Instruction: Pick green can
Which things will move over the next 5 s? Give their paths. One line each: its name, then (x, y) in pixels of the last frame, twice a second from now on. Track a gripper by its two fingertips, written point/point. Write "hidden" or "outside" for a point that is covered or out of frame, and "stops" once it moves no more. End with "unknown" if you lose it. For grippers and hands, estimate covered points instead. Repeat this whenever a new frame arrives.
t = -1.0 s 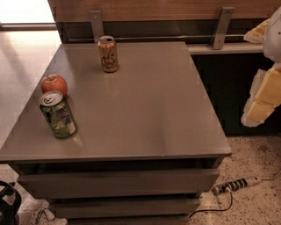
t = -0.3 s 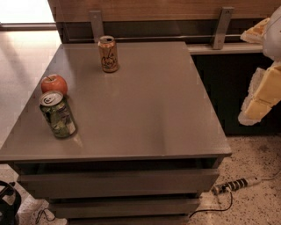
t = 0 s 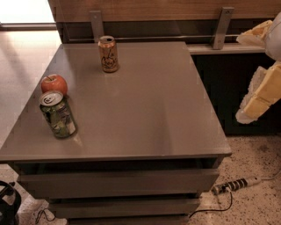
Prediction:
robot gripper: (238, 119)/(237, 39) (212, 122)/(211, 48) (179, 128)/(184, 55) (142, 128)/(158, 61) (112, 122)/(136, 60) (107, 121)/(130, 63) (95, 119)/(121, 65) (84, 120)/(110, 66) (71, 124)/(96, 69) (66, 131)/(91, 76) (61, 138)/(86, 83)

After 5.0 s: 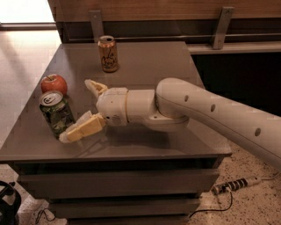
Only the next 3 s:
green can: (58, 114) (58, 114) (58, 114) (58, 114) (57, 115) (54, 114) (51, 105)
robot gripper: (61, 138)/(86, 83) (55, 136)/(77, 86) (48, 134)/(69, 90) (46, 128)/(63, 94) (45, 121)/(57, 98) (43, 121)/(55, 97) (40, 113)/(52, 87)

